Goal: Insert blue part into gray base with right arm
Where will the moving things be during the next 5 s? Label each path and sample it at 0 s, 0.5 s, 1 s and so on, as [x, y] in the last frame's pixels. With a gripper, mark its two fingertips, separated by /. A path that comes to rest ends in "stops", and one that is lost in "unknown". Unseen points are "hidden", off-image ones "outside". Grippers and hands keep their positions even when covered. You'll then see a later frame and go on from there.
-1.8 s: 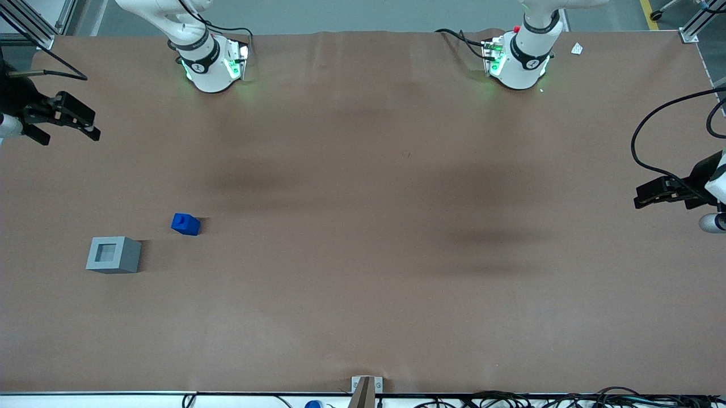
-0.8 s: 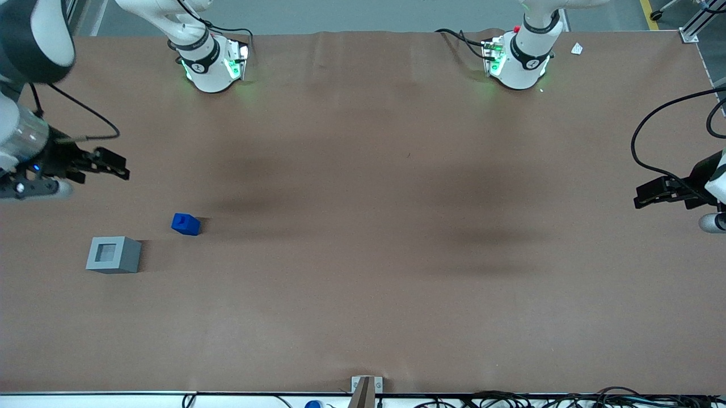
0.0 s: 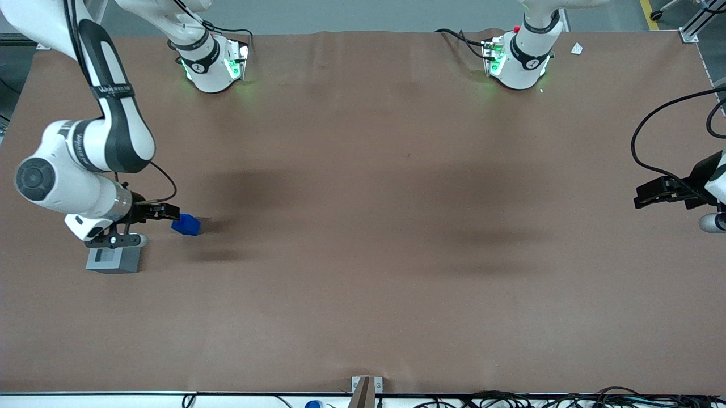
blue part: [186, 224] [186, 224] [186, 224] [185, 224] [147, 223] [109, 222] [98, 230] [92, 240] [90, 244] stops
gripper: [148, 219]/[178, 218] [161, 221]/[190, 220] [172, 223]/[194, 223] [176, 223]/[192, 223] [146, 218]/[163, 218] [94, 219]/[111, 221] [75, 224]/[92, 226] [76, 238]/[94, 239] [75, 244]/[93, 244] stops

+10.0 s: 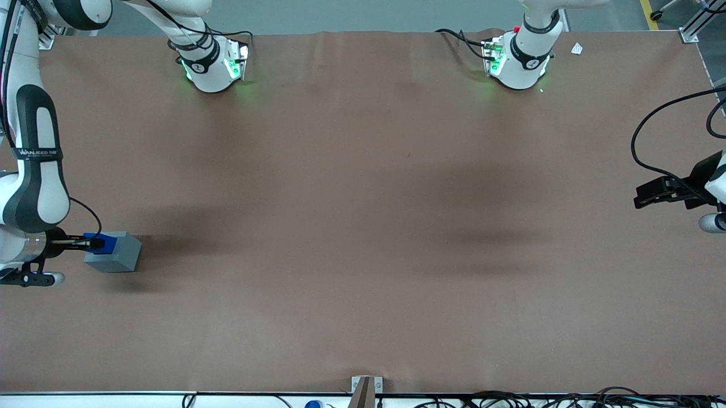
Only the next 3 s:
gripper: [87, 243]/[104, 244] [92, 243]/[109, 244] [92, 244]/[109, 245] [76, 245]/[108, 246] [21, 201]/[60, 202] [16, 154]/[59, 155] [36, 133]/[78, 134]

